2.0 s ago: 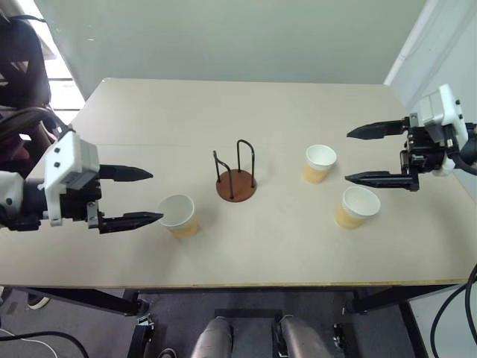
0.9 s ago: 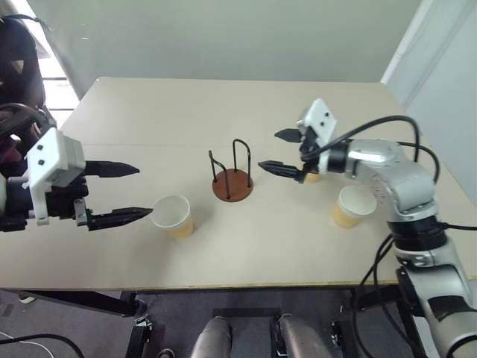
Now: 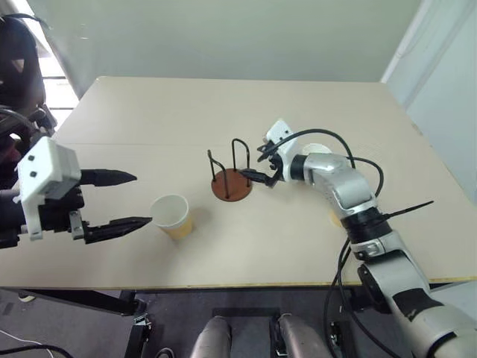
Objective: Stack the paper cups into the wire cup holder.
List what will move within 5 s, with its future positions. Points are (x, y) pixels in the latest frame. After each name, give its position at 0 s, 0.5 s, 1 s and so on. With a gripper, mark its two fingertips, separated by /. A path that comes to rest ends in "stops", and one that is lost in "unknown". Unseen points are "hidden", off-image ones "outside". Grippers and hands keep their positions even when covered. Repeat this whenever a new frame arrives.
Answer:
wire cup holder with wooden base: (232, 176) (230, 175) (238, 187) (245, 230) (244, 248) (251, 243) (252, 239) (253, 239) (253, 239) (256, 242) (252, 239)
yellow and white paper cup: (315, 162) (315, 162) (316, 163) (309, 163) (309, 163) (309, 163) (309, 163) (309, 163) (309, 163) (314, 164) (304, 162)
left gripper: (137, 178)/(153, 219) (139, 181)/(154, 221) (138, 180)/(154, 220) (146, 177)/(160, 217) (148, 176)/(160, 216) (149, 176)/(161, 217) (150, 177)/(162, 218) (151, 179)/(163, 220) (151, 177)/(163, 218) (174, 183)/(176, 229) (183, 187)/(182, 233)
right gripper: (257, 149)/(238, 171) (247, 158)/(238, 168) (253, 173)/(250, 177) (258, 211)/(258, 216) (257, 225)/(258, 230) (261, 221)/(262, 226) (262, 217)/(263, 222) (263, 218)/(268, 227) (273, 203)/(290, 233) (346, 172)/(357, 214) (348, 191)/(353, 227)

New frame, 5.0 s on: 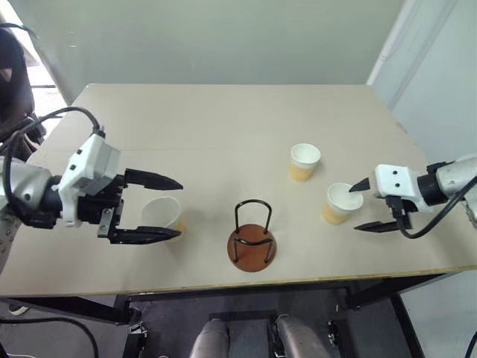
yellow and white paper cup: (342, 203) (336, 194) (330, 184) (302, 174) (262, 202) (263, 211) (251, 233) stops
yellow and white paper cup: (164, 219) (162, 220) (161, 221) (158, 222) (158, 222) (158, 222) (158, 222) (159, 222) (159, 222) (160, 222) (173, 194)
left gripper: (183, 187)/(182, 233) (179, 187)/(180, 232) (175, 187)/(178, 232) (171, 188)/(175, 233) (168, 190)/(172, 235) (167, 192)/(171, 236) (168, 192)/(171, 237) (167, 202)/(170, 241) (166, 214)/(168, 245) (165, 227)/(166, 249) (172, 197)/(179, 209)
right gripper: (348, 191)/(353, 227) (344, 188)/(341, 216) (340, 185)/(330, 205) (318, 175)/(303, 197) (277, 201)/(265, 226) (274, 213)/(266, 233) (256, 213)/(278, 254) (280, 185)/(298, 232) (307, 162)/(320, 210) (335, 139)/(341, 188) (338, 146)/(346, 198)

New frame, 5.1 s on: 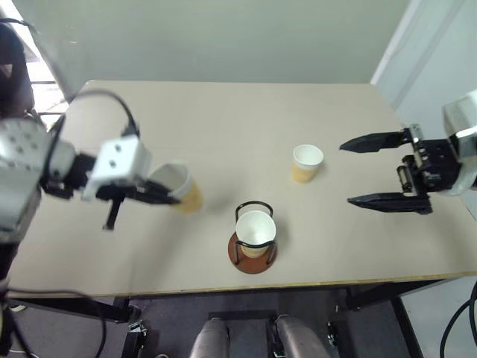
wire cup holder with wooden base: (253, 240) (259, 241) (263, 242) (268, 244) (268, 242) (266, 240) (265, 238) (265, 238) (254, 238) (257, 237) (253, 236)
yellow and white paper cup: (255, 233) (262, 233) (268, 235) (274, 238) (273, 236) (270, 234) (268, 231) (268, 231) (256, 231) (259, 230) (256, 229)
yellow and white paper cup: (176, 188) (255, 161) (265, 186) (265, 205) (266, 207) (268, 208) (269, 210) (269, 226) (257, 226) (260, 225) (256, 224)
yellow and white paper cup: (306, 163) (313, 163) (317, 164) (322, 165) (322, 165) (321, 164) (319, 164) (319, 164) (306, 162) (310, 162) (306, 161)
left gripper: (173, 191)/(181, 201) (244, 163)/(251, 180) (254, 187)/(258, 203) (253, 207)/(255, 222) (256, 210)/(257, 223) (259, 212)/(259, 224) (262, 214)/(260, 225) (282, 213)/(247, 241) (215, 153)/(205, 196) (171, 170)/(176, 215) (162, 173)/(170, 219)
right gripper: (339, 148)/(347, 200) (355, 141)/(356, 196) (372, 147)/(370, 202) (391, 151)/(385, 206) (412, 165)/(405, 217) (417, 168)/(411, 221) (423, 171)/(416, 224) (420, 171)/(413, 225) (343, 140)/(332, 175) (313, 151)/(309, 181) (305, 158)/(302, 177)

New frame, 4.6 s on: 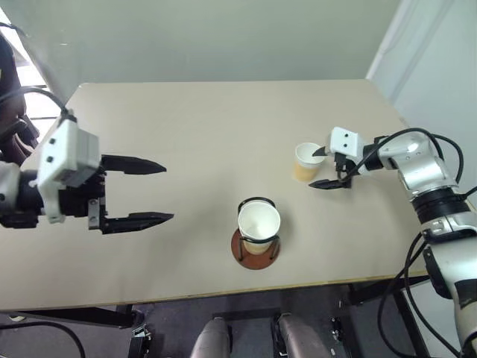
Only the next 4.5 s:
yellow and white paper cup: (309, 162) (305, 160) (304, 160) (304, 143) (272, 180) (261, 200) (257, 212) (253, 221) stops
left gripper: (167, 170)/(174, 215) (161, 174)/(169, 220) (155, 177)/(165, 225) (159, 183)/(167, 229) (163, 184)/(170, 228) (160, 186)/(168, 231) (159, 188)/(167, 234) (154, 188)/(162, 233) (144, 188)/(153, 232) (143, 189)/(152, 233)
right gripper: (312, 155)/(308, 184) (303, 159)/(300, 175) (297, 163)/(295, 169) (315, 143)/(307, 156) (278, 182)/(274, 195) (265, 203)/(262, 214) (267, 197)/(270, 221) (311, 172)/(319, 213) (374, 162)/(375, 199) (378, 157)/(378, 196)

